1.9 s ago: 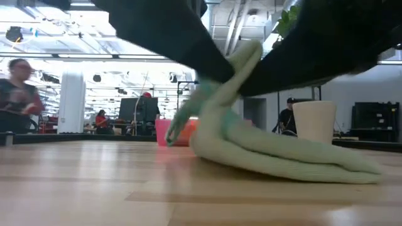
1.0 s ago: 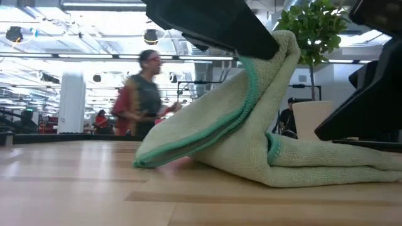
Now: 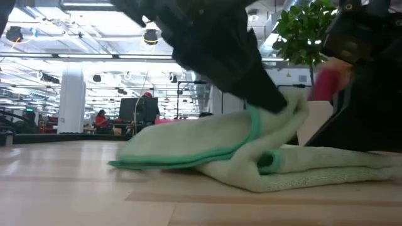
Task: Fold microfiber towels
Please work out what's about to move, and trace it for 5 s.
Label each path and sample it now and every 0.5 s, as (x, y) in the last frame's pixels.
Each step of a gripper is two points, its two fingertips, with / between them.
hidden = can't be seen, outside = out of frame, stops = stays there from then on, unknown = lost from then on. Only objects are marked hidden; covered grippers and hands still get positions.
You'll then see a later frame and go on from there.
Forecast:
green microfiber towel: (254, 149) (256, 150) (257, 150) (258, 149) (258, 149) (258, 149) (258, 149) (258, 149) (258, 150) (275, 149) (287, 148)
robot's left gripper: (283, 111)/(283, 111) (295, 109)/(295, 109) (304, 104)/(305, 102) (265, 58)/(260, 48) (158, 83)/(129, 88) (125, 35)/(97, 38) (122, 28)/(94, 30) (120, 30)/(94, 32) (122, 29)/(96, 32) (141, 32)/(122, 35) (167, 77)/(152, 88)
robot's right gripper: (304, 158)/(302, 157) (304, 158)/(303, 157) (304, 158)/(303, 157) (304, 159)/(303, 157) (311, 144)/(305, 142) (326, 68)/(296, 76) (304, 89)/(273, 93) (291, 127)/(266, 119) (284, 119)/(267, 114) (297, 105)/(295, 105) (309, 93)/(309, 94)

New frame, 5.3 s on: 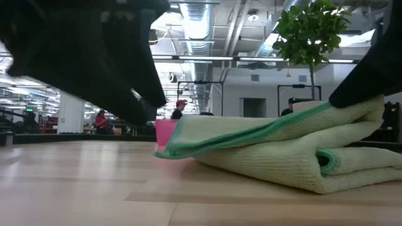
green microfiber towel: (294, 148) (293, 148) (295, 148) (302, 148) (309, 148) (314, 149) (316, 147) (316, 146) (309, 153) (307, 158) (307, 158)
robot's left gripper: (163, 107)/(147, 123) (178, 133)/(145, 172) (197, 140)/(175, 172) (197, 140)/(196, 142) (226, 114)/(226, 115) (235, 125)/(235, 125) (241, 124)/(239, 127) (250, 114)/(249, 117) (250, 111)/(248, 119) (268, 71)/(272, 73) (273, 159)/(276, 163)
robot's right gripper: (333, 101)/(333, 103) (332, 102)/(331, 104) (331, 103)/(330, 104) (332, 103)/(332, 104) (343, 102)/(343, 104) (354, 110)/(353, 112) (363, 109)/(364, 115) (361, 75)/(357, 87) (346, 136)/(348, 138) (353, 142)/(354, 144) (373, 128)/(370, 131)

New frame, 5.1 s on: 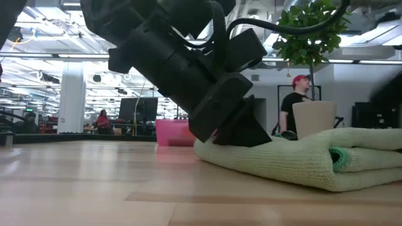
green microfiber towel: (307, 158) (300, 159) (300, 158) (299, 159) (294, 159) (295, 160) (295, 161) (300, 159) stops
robot's left gripper: (273, 161)/(277, 165) (273, 160)/(277, 164) (283, 103)/(287, 103) (269, 160)/(274, 164) (241, 171)/(249, 175) (226, 162)/(237, 165) (229, 137)/(240, 139) (190, 72)/(206, 60) (169, 75)/(188, 55) (168, 120)/(189, 95) (182, 145)/(206, 119)
robot's right gripper: (373, 100)/(369, 107) (361, 164)/(361, 165) (360, 169)/(360, 169) (362, 172)/(361, 172) (346, 109)/(345, 111) (319, 147)/(320, 149) (335, 175)/(335, 174) (366, 104)/(361, 115) outside (400, 98)/outside (364, 145)/outside

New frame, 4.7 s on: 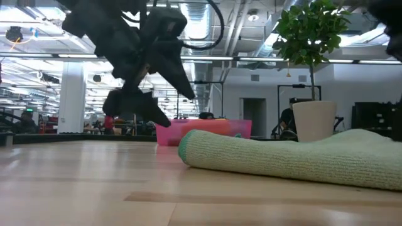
green microfiber towel: (301, 159) (298, 155) (299, 155) (298, 155) (295, 154) (289, 152) (271, 142) (236, 96) (210, 98) (208, 111) (213, 117)
robot's left gripper: (169, 127)/(191, 102) (193, 156)/(217, 129) (206, 157)/(230, 127) (208, 155)/(231, 126) (206, 156)/(225, 134) (215, 172)/(230, 158) (228, 144)/(229, 143) (211, 97)/(212, 96) (190, 97)/(191, 97) (191, 116)/(191, 116) (191, 117)/(196, 113)
robot's right gripper: (398, 138)/outside (347, 145)/(389, 169) (379, 110)/outside (344, 141)/(387, 166) (338, 153)/(376, 175) (331, 158)/(356, 171) (321, 143)/(324, 145) (265, 87)/(266, 87) (235, 93)/(236, 93) (233, 116)/(234, 116) (238, 116)/(242, 117)

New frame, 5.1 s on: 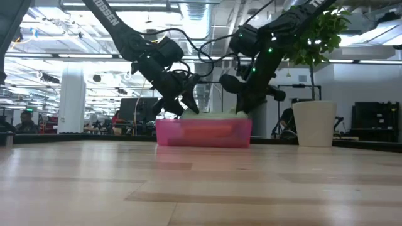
pink microfiber towel: hidden hidden hidden hidden hidden hidden hidden hidden (374, 110) (327, 84) (297, 56)
robot's left gripper: (190, 117)/(198, 113) (186, 100)/(196, 94) (197, 97)/(200, 94) (195, 125)/(195, 125) (200, 90)/(202, 88) (198, 51)/(199, 32) outside outside outside (221, 2)/outside (212, 16)/outside
robot's right gripper: (237, 114)/(243, 114) (229, 85)/(242, 88) (224, 108)/(234, 112) (227, 119)/(237, 122) (241, 75)/(249, 80) (390, 54)/(396, 64) outside outside outside (296, 13)/(296, 14) outside

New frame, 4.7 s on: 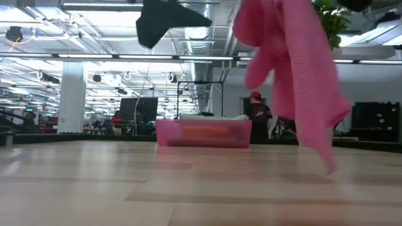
pink microfiber towel: (295, 66) (299, 49) (285, 43) (268, 37) (269, 36) (267, 34) (270, 44) (262, 93) (229, 134) (210, 137) (202, 142)
robot's left gripper: (213, 23)/outside (210, 29)/outside (218, 15)/outside (218, 17)/outside (220, 13)/outside (220, 15)/outside (220, 14)/outside (217, 18)/(217, 18) (161, 57)/(161, 57) (110, 66)/(110, 66) (98, 82)/(98, 82)
robot's right gripper: outside outside outside outside outside outside outside (272, 31)/(275, 38) (251, 60)/(258, 66) (181, 114)/(187, 115) (161, 153)/(167, 148)

